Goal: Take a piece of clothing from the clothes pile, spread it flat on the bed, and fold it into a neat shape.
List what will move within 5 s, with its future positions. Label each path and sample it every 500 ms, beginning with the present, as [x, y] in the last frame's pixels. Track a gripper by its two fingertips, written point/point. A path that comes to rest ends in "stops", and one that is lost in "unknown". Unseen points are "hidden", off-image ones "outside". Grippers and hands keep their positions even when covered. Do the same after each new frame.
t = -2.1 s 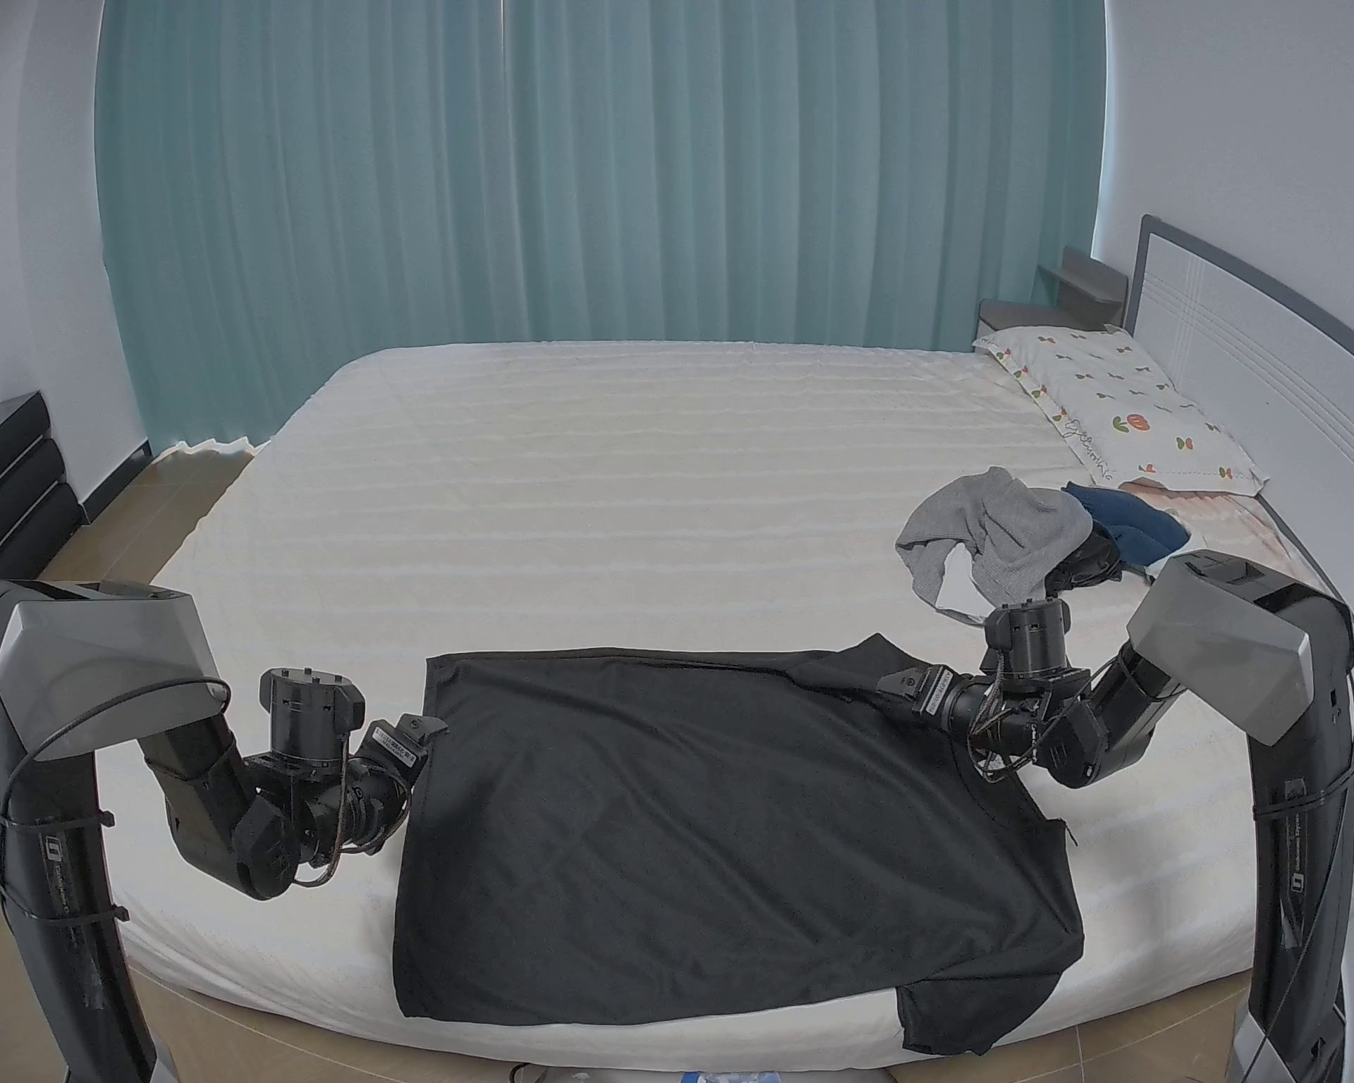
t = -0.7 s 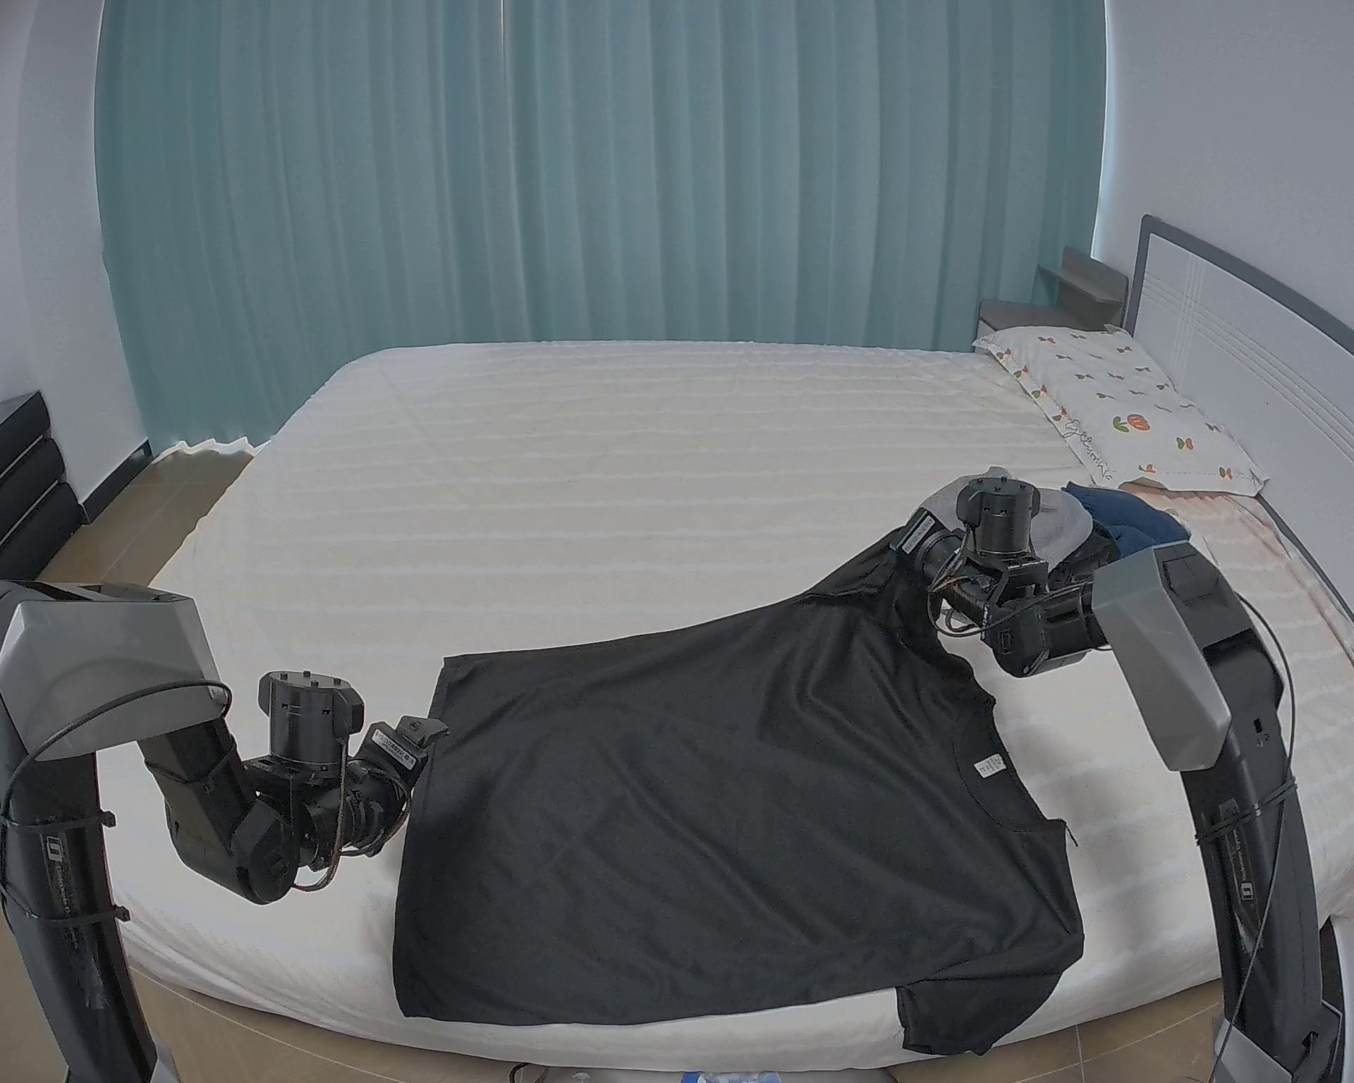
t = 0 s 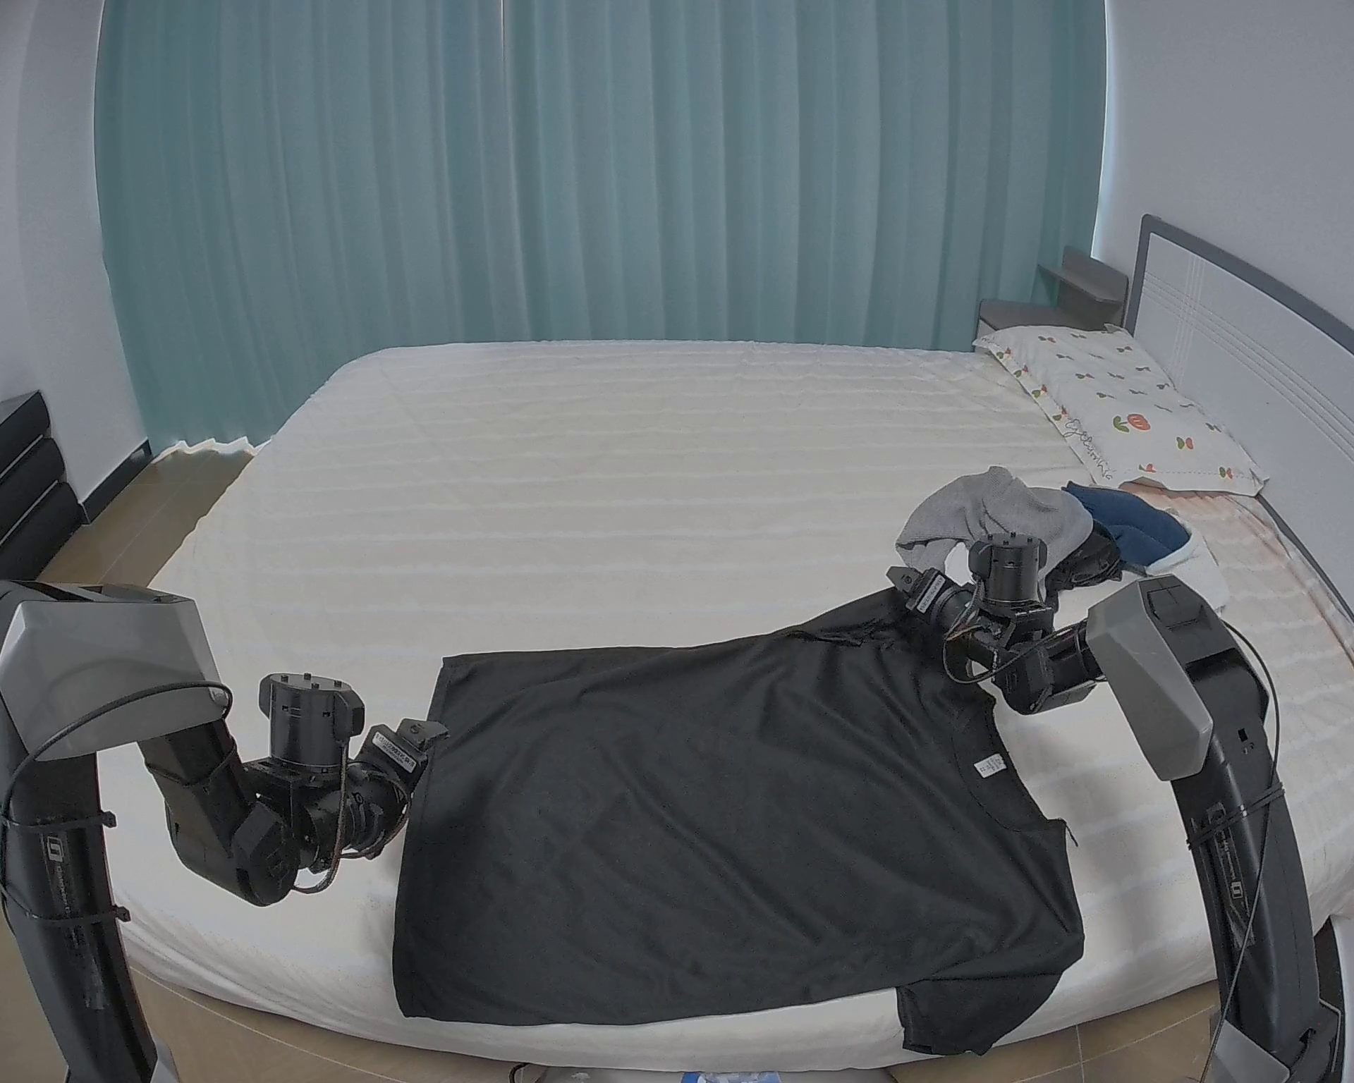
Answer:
black T-shirt: [745, 821] [745, 821] [745, 820] [745, 819] [745, 817] [745, 816] [745, 816] [745, 804] [740, 761] [738, 748] [738, 747]
robot's left gripper: [400, 813]/[443, 735] [402, 814]/[445, 736] [402, 815]/[446, 737] [402, 815]/[446, 738] [403, 816]/[446, 739] [402, 817]/[444, 739] [399, 821]/[444, 744] [414, 893]/[471, 824] [423, 925]/[484, 860] [415, 921]/[474, 855] [416, 920]/[475, 854]
robot's right gripper: [901, 565]/[956, 606] [911, 589]/[970, 618] [945, 609]/[948, 611] [953, 594]/[956, 596] [938, 567]/[994, 603] [964, 610]/[1018, 650] [1022, 724]/[1070, 767] [1051, 781]/[1090, 825] [1042, 839]/[1090, 862] [1007, 886]/[1060, 891] [1005, 862]/[1056, 874]

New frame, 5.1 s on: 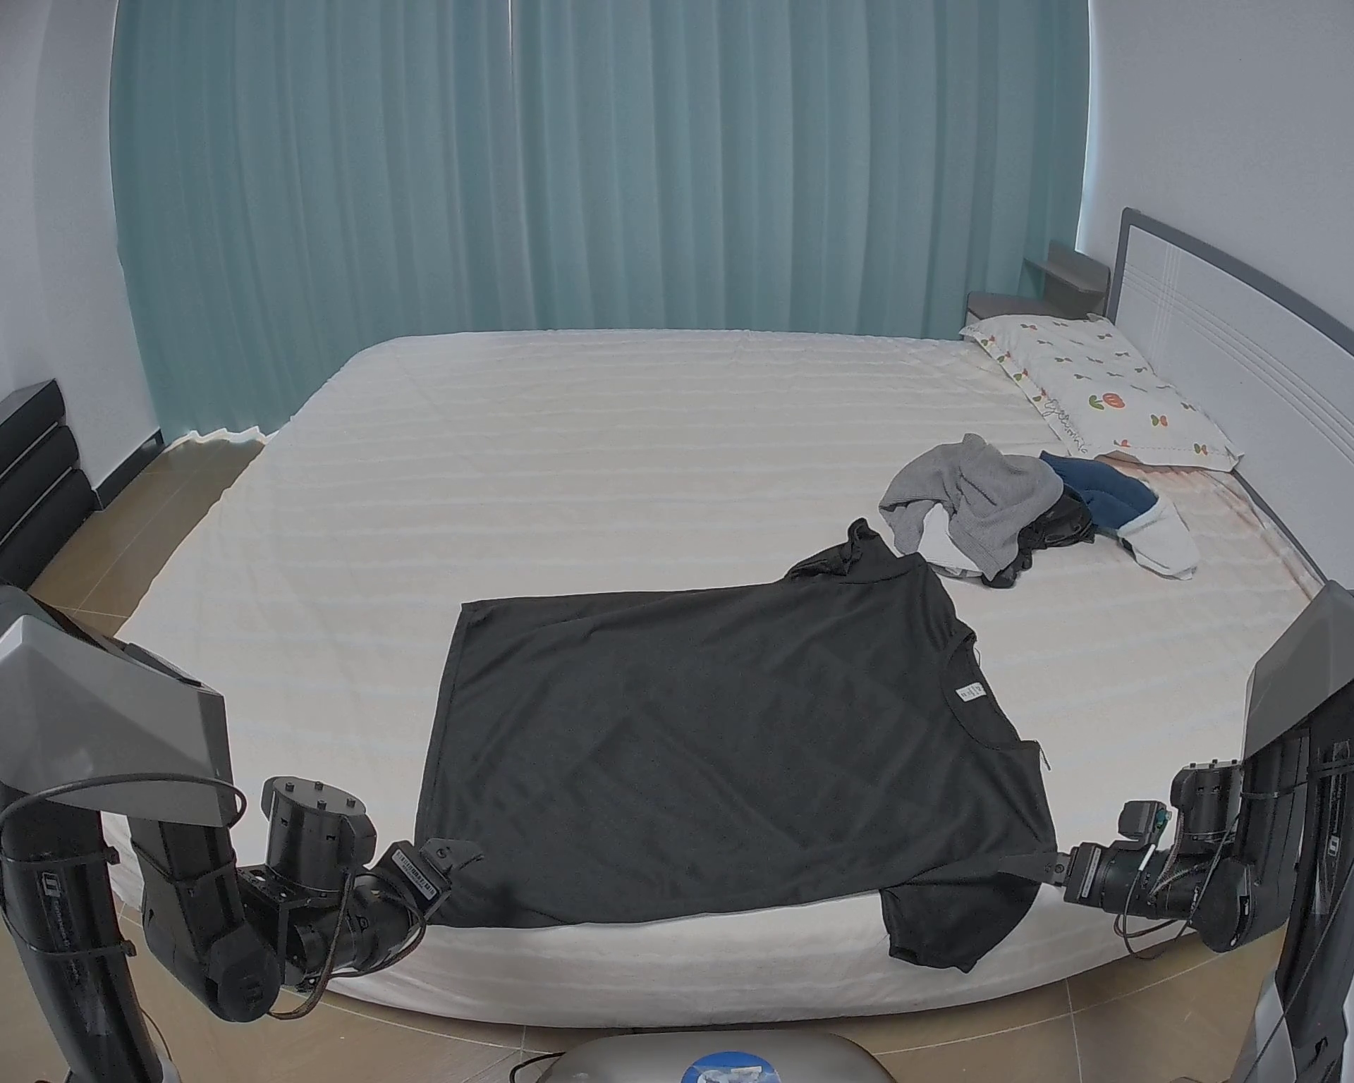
robot's left gripper: [416, 920]/[475, 854] [415, 919]/[474, 853] [413, 918]/[472, 852] [400, 907]/[458, 841] [398, 908]/[453, 841] [398, 908]/[453, 840] [398, 907]/[454, 840] [398, 906]/[454, 839] [390, 909]/[457, 857] [407, 902]/[484, 867] [405, 904]/[483, 881]
robot's right gripper: [1008, 851]/[1057, 867] [1010, 811]/[1060, 835] [1026, 791]/[1029, 792] [1025, 748]/[1029, 750] [1021, 739]/[1066, 769] [1006, 815]/[1049, 832] [982, 830]/[1026, 843] [1013, 841]/[1015, 842] [1025, 849]/[1027, 850] stops

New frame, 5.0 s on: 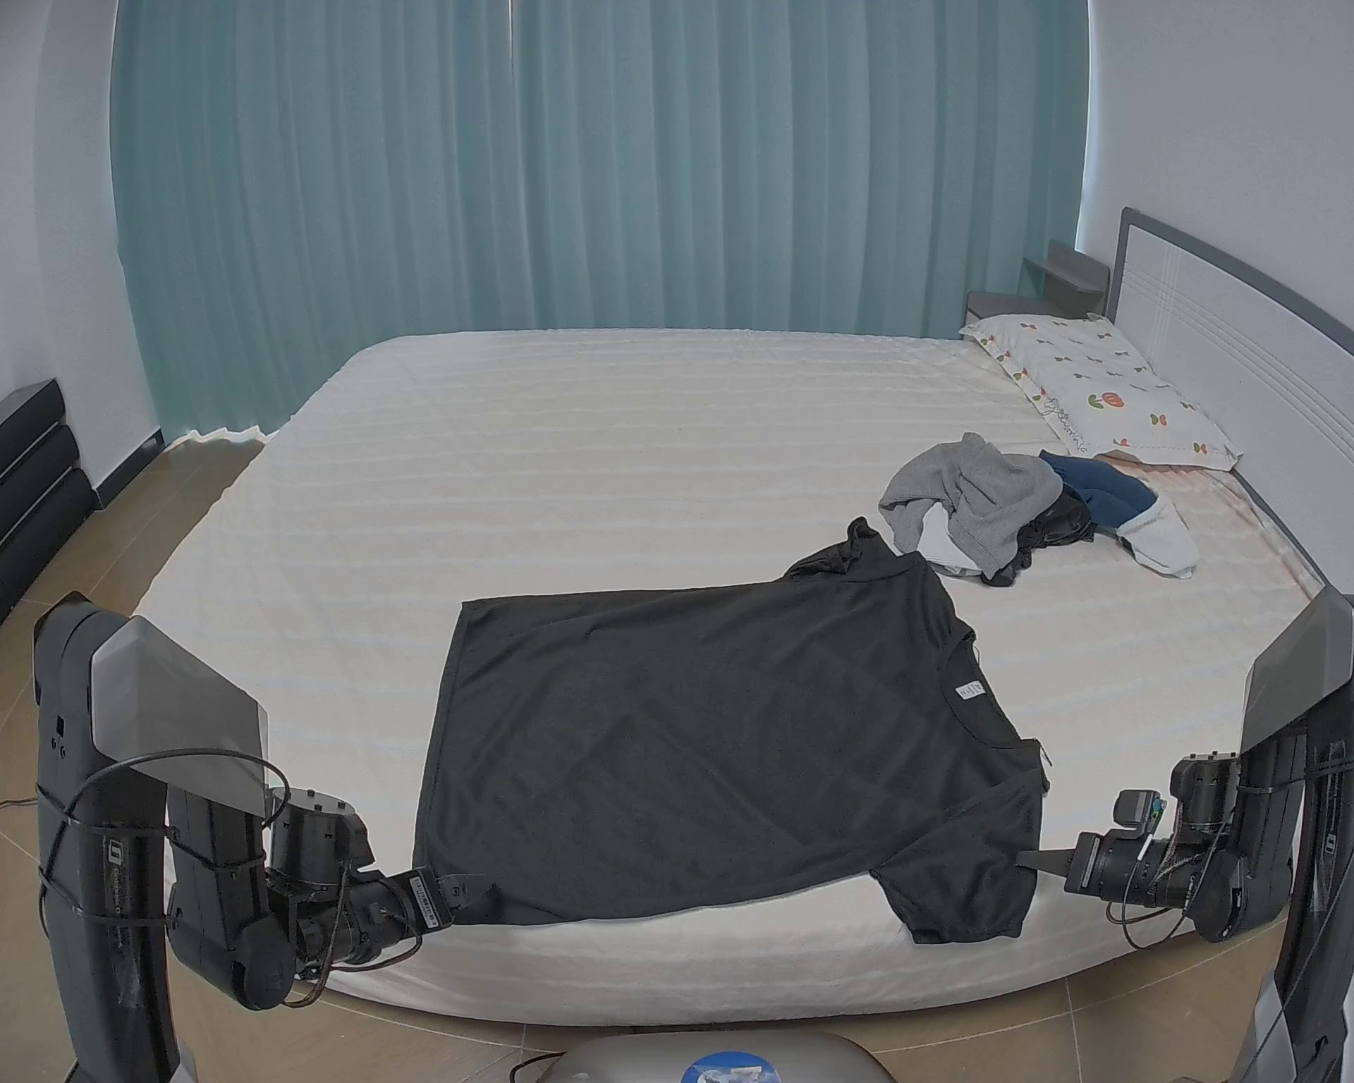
black T-shirt: [734, 742] [734, 742] [734, 742] [736, 741] [733, 744] [730, 753] [726, 781] [726, 799] [724, 776] [721, 745] [721, 740]
robot's left gripper: [405, 904]/[483, 881] [410, 898]/[484, 882] [427, 908]/[432, 907] [396, 879]/[400, 877] [367, 882]/[371, 881] [353, 886]/[358, 885] [354, 945]/[359, 945] [354, 962]/[359, 963] [355, 869]/[359, 867] [350, 813]/[354, 809] [370, 782]/[373, 778]
robot's right gripper: [1023, 849]/[1025, 849] [1023, 846]/[1026, 847] [1025, 846]/[1027, 847] [1045, 853]/[1048, 853] [1051, 877]/[1054, 876] [1051, 910]/[1053, 909] [1056, 935]/[1058, 933] [1066, 953]/[1068, 951] [1066, 890]/[1068, 890] [1062, 782]/[1063, 783] [1057, 753]/[1059, 754]

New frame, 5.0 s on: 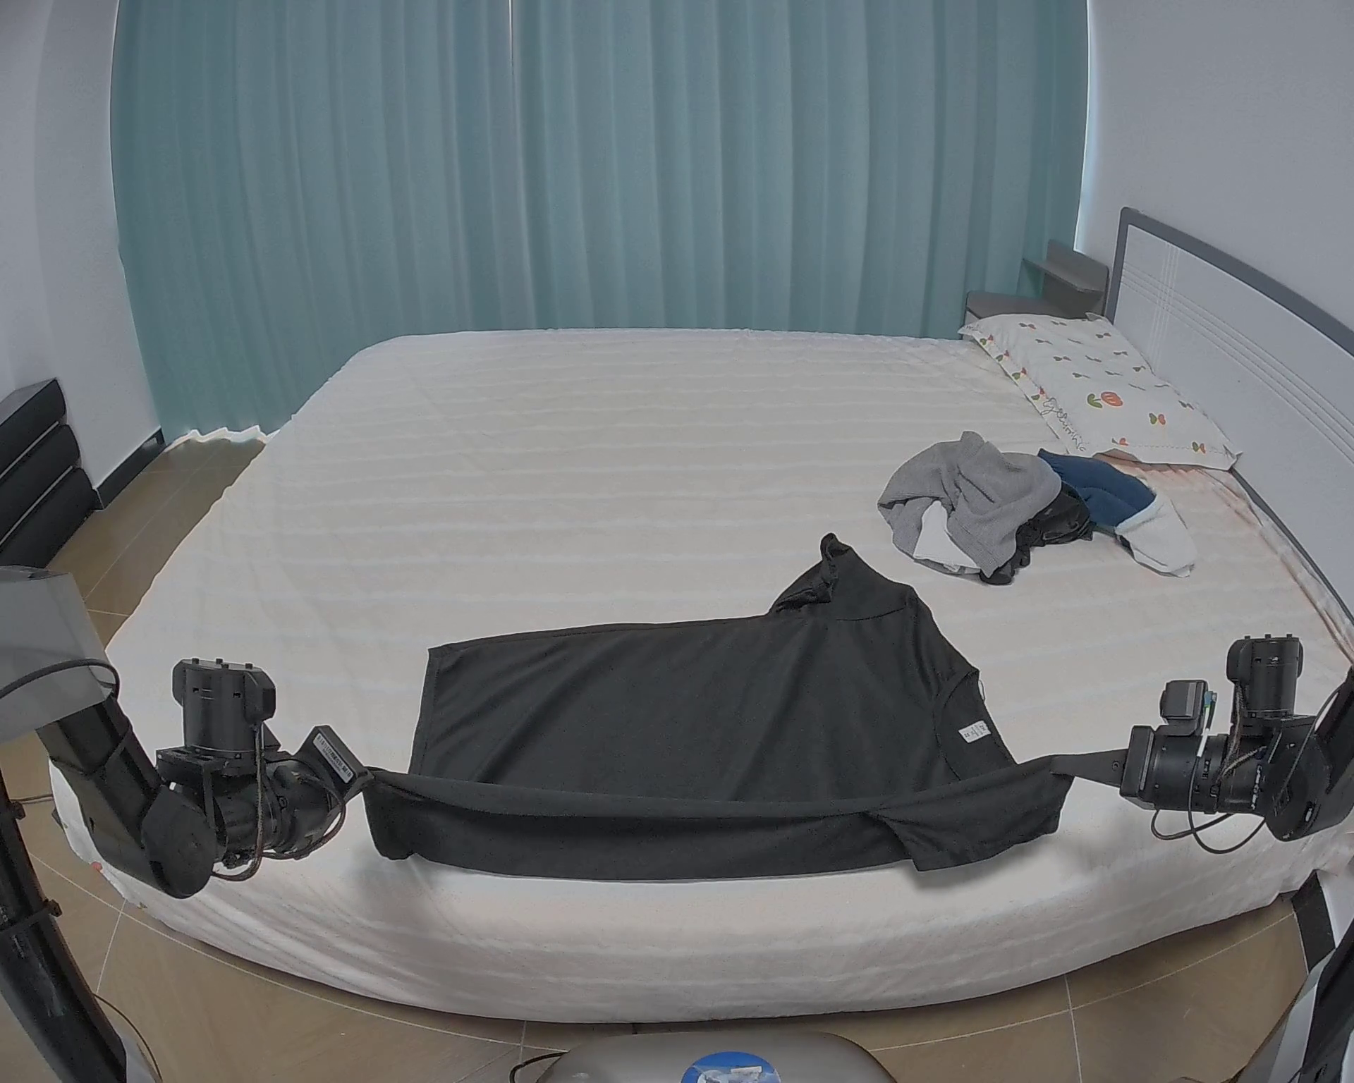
black T-shirt: [721, 740] [721, 740] [721, 738] [721, 737] [720, 735] [719, 734] [719, 734] [719, 734] [719, 734] [719, 734] [721, 768]
robot's left gripper: [370, 782]/[373, 778] [393, 778]/[396, 775] [394, 768]/[397, 764] [380, 763]/[383, 759] [397, 758]/[399, 754] [401, 766]/[404, 762] [384, 793]/[427, 738] [371, 805]/[419, 732] [379, 820]/[413, 732] stops
robot's right gripper: [1057, 753]/[1059, 754] [1029, 739]/[1032, 740] [1016, 712]/[1018, 714] [1034, 704]/[1036, 705] [1013, 706]/[1015, 707] [1001, 725]/[1003, 727] [979, 721]/[1006, 739] [997, 697]/[1036, 745] [982, 703]/[1023, 763] [984, 717]/[1025, 776] [984, 721]/[1024, 779]

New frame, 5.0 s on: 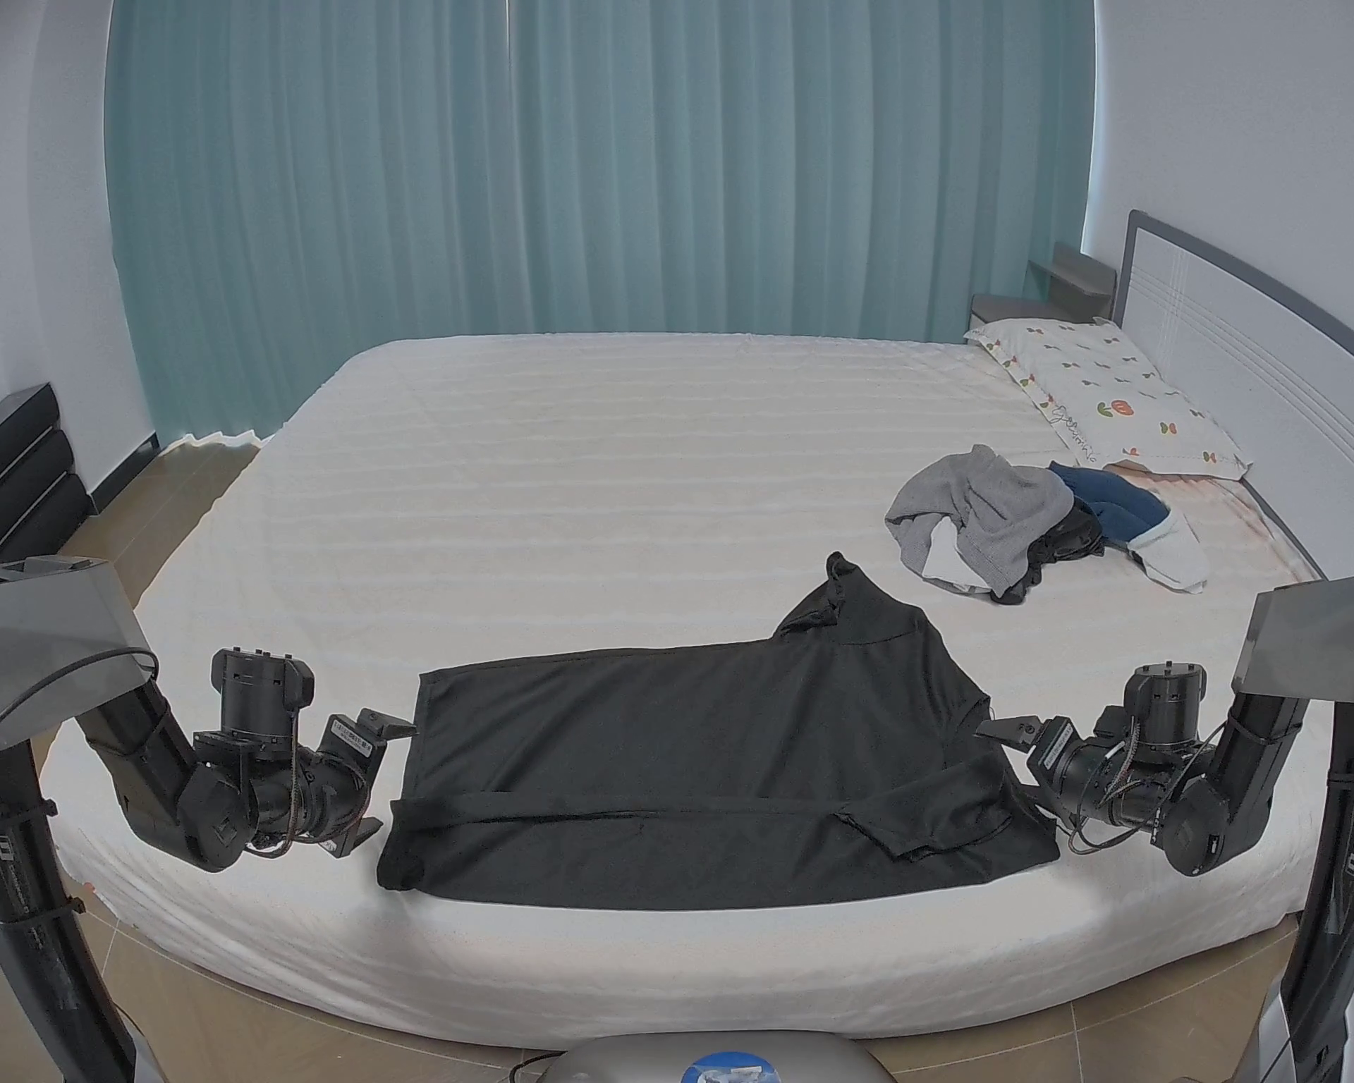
black T-shirt: [721, 768] [721, 776] [721, 776] [721, 776] [721, 776] [721, 776] [721, 776] [722, 786] [724, 801] stops
robot's left gripper: [379, 822]/[413, 734] [419, 833]/[462, 749] [426, 848]/[485, 777] [418, 845]/[484, 783] [404, 807]/[451, 730] [381, 758]/[413, 676] [366, 788]/[396, 705] [374, 790]/[404, 705] [455, 825]/[502, 743] [510, 867]/[581, 804] [528, 859]/[607, 803]
robot's right gripper: [984, 721]/[1024, 779] [982, 722]/[1023, 780] [983, 727]/[1024, 785] [983, 727]/[1024, 785] [981, 731]/[1022, 788] [980, 735]/[1022, 792] [954, 729]/[999, 785] [955, 723]/[1000, 779] [957, 726]/[1001, 782] stops

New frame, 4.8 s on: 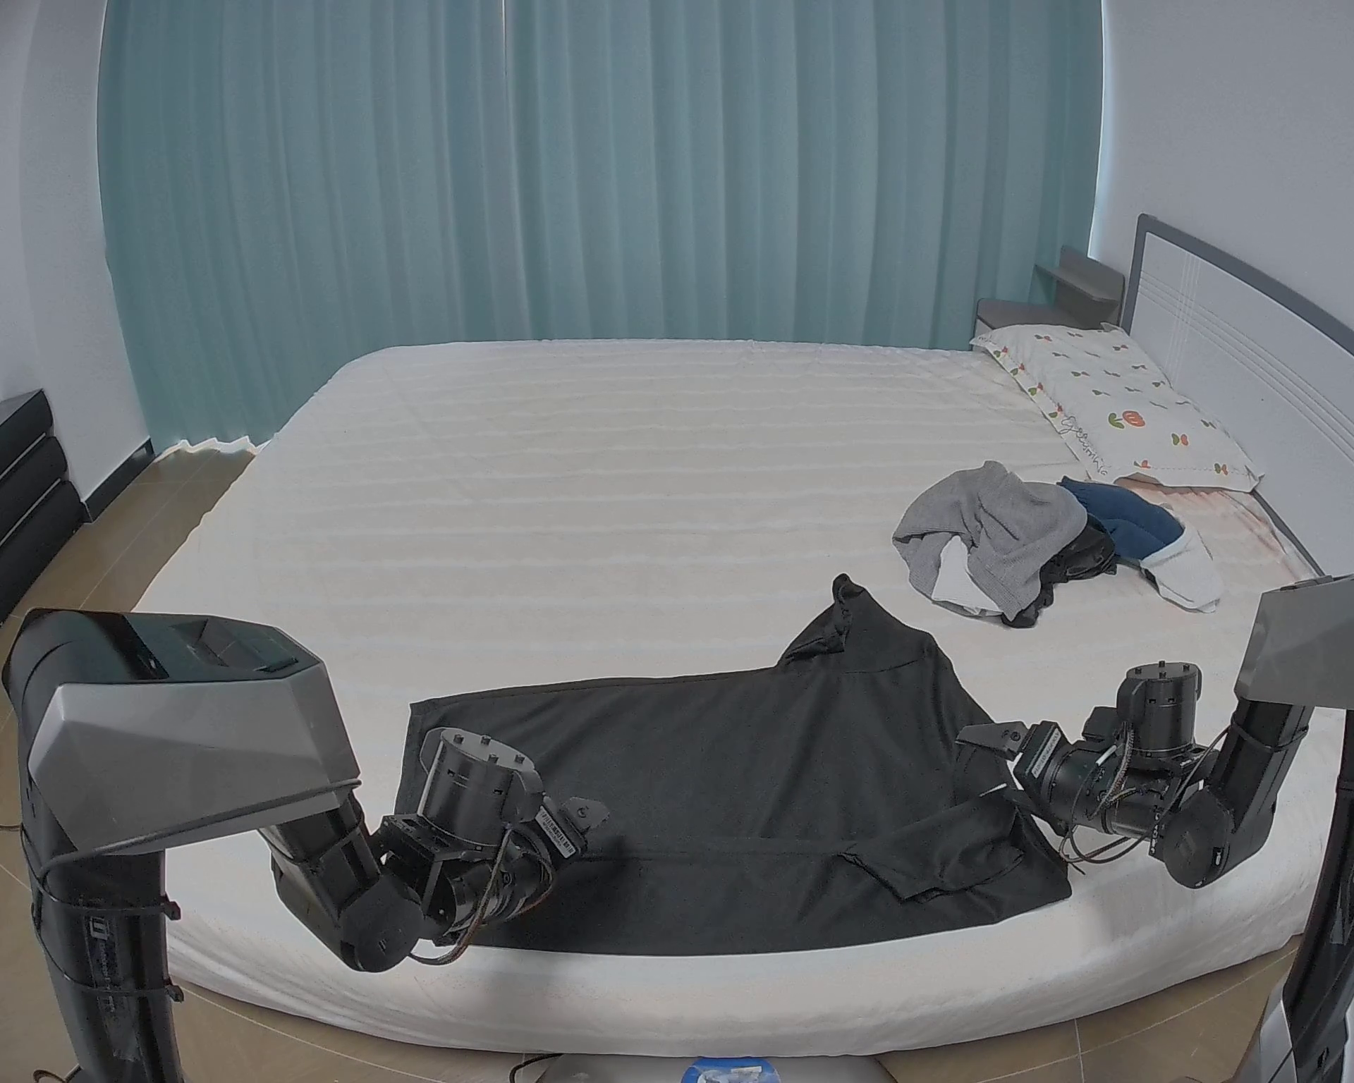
robot's left gripper: [524, 871]/[602, 813] [517, 835]/[592, 777] [457, 803]/[524, 742] [399, 817]/[457, 750] [387, 849]/[440, 777] stops
robot's right gripper: [966, 726]/[1009, 784] [966, 726]/[1010, 783] [967, 726]/[1010, 784] [977, 722]/[1019, 780] [972, 755]/[1020, 807] [935, 812]/[990, 858] [914, 850]/[973, 889] [904, 842]/[968, 880] [916, 854]/[946, 872] [933, 858]/[937, 860] [914, 868]/[953, 887]

